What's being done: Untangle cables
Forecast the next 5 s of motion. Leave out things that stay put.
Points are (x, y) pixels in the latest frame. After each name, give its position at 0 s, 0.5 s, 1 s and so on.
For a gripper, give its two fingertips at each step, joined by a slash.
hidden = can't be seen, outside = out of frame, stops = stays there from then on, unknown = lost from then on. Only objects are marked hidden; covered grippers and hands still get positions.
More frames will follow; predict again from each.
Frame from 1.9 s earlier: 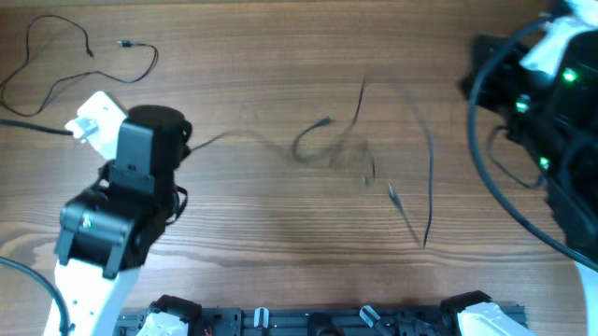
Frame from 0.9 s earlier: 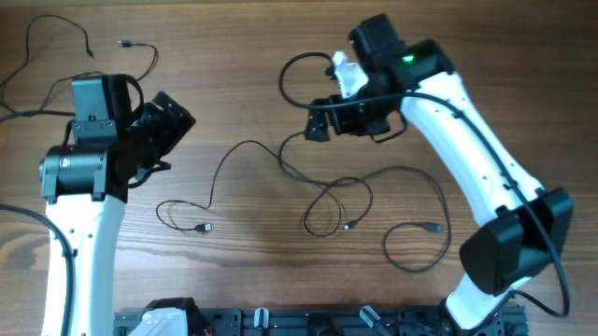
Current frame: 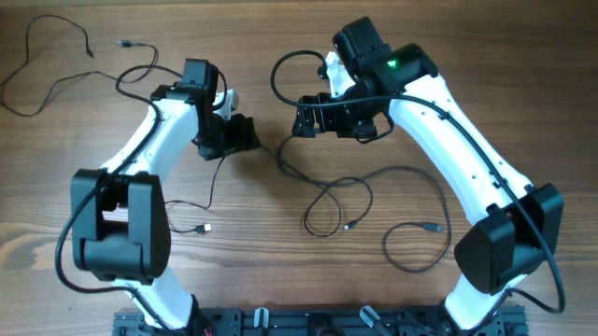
thin black USB cable: (273, 189) (282, 183) (241, 161) (201, 139) (164, 126) (142, 151) stops
thick black cable: (383, 201) (383, 200) (379, 204) (375, 208) stops
robot's left gripper: (233, 151)/(259, 145) (256, 132)/(256, 132) (240, 64)/(241, 64) (199, 47)/(200, 47) (79, 55)/(79, 55) (54, 95)/(54, 95) (46, 127)/(46, 127) (57, 119)/(57, 119) (39, 134)/(39, 131) (42, 138)/(42, 135) (42, 139)/(43, 136)
robot's right gripper: (295, 132)/(337, 133) (294, 132)/(337, 133) (297, 145)/(337, 148) (299, 151)/(339, 156) (295, 143)/(335, 148) (287, 125)/(325, 128) stops

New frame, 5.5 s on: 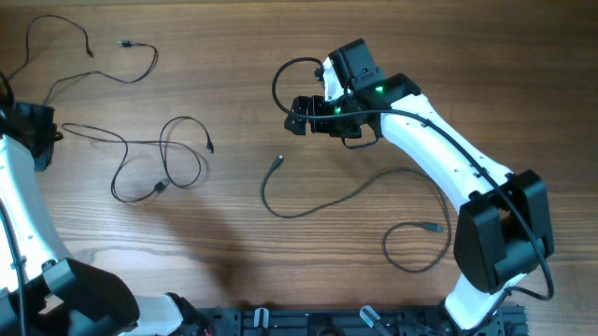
thin black USB cable: (146, 154) (146, 154) (146, 154) (146, 154) (146, 154) (146, 154) (146, 154) (146, 154) (143, 147) (84, 127) (69, 147)
robot's left gripper: (43, 139)/(43, 137) (43, 139)/(43, 137) (47, 141)/(47, 139) (81, 164)/(95, 127) (79, 168)/(99, 121) (76, 163)/(95, 116) (78, 144)/(89, 103) (77, 140)/(83, 119) (70, 118)/(70, 118) (8, 74)/(8, 73) outside

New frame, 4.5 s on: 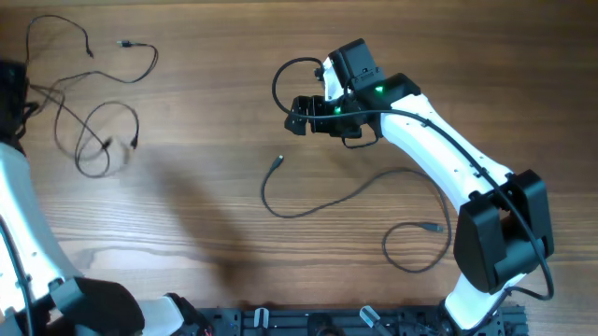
thin black USB cable: (84, 127) (69, 147) (64, 142) (64, 142) (64, 142) (64, 142) (64, 140) (64, 142) (65, 139) (65, 130) (65, 130)
robot's left gripper: (8, 74)/(8, 73) outside outside (79, 183)/(102, 142) (94, 166)/(107, 143) (102, 157)/(105, 152) (102, 145)/(108, 128) (97, 162)/(104, 150) (103, 138)/(103, 137) (96, 129)/(105, 102) (135, 139)/(153, 99)

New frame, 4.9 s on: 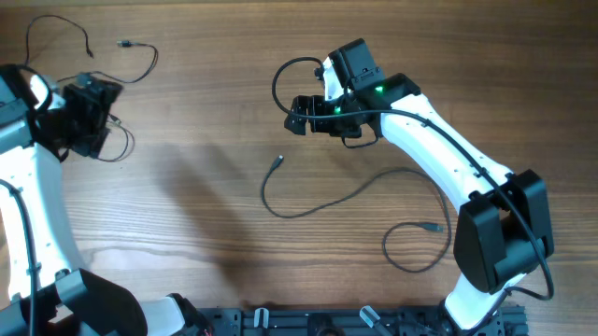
thick black cable: (372, 211) (372, 211) (372, 211) (372, 211) (372, 211) (372, 211) (372, 211) (372, 211) (372, 210) (374, 208) (339, 167)
robot's left gripper: (109, 127)/(123, 87) (171, 162)/(206, 136) (161, 176)/(200, 150) stops
robot's right gripper: (287, 124)/(325, 127) (319, 109)/(354, 129) (443, 117)/(488, 144) (445, 133)/(487, 169) (436, 145)/(477, 182) (438, 142)/(475, 184) (439, 140)/(470, 183) (410, 155)/(434, 191) (402, 154)/(419, 184) (410, 171)/(410, 172) (352, 91)/(353, 92)

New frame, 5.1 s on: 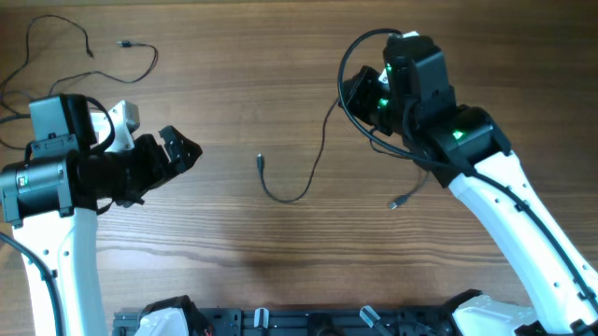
thick black cable: (331, 157) (305, 155) (305, 155) (305, 157) (285, 170) (293, 177) (251, 174) (170, 162) (107, 190) (78, 206) (72, 216)
robot's left gripper: (159, 176)/(199, 150) (159, 176)/(199, 150) (159, 175)/(199, 150) (243, 160)/(270, 177) (252, 143)/(278, 166) (264, 152)/(265, 152) (178, 128)/(178, 128) (93, 123)/(93, 123) outside outside (6, 230)/(7, 182)
robot's right gripper: (341, 85)/(341, 86) (289, 101)/(289, 101) (291, 106)/(292, 106) (276, 113)/(276, 113) (255, 129)/(256, 129) (255, 128)/(257, 129) (305, 67)/(328, 95) (339, 89)/(370, 121) (345, 88)/(378, 121) (346, 89)/(379, 121) (350, 93)/(384, 126)

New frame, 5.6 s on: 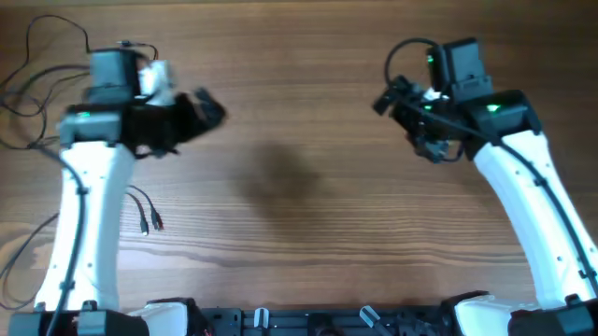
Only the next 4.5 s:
robot's left gripper: (183, 133)/(222, 112) (244, 138)/(287, 152) (242, 137)/(286, 152) (242, 138)/(286, 153) (250, 141)/(292, 155) (250, 141)/(292, 155) (250, 141)/(292, 156) (252, 136)/(295, 149) (179, 143)/(218, 116) (189, 167)/(230, 143)
robot's right gripper: (378, 105)/(413, 139) (441, 102)/(472, 143) (442, 87)/(472, 128) (442, 87)/(472, 128) (442, 87)/(472, 128) (442, 87)/(472, 128) (442, 87)/(472, 128) (442, 87)/(472, 128) (442, 87)/(472, 128) (425, 84)/(453, 124)

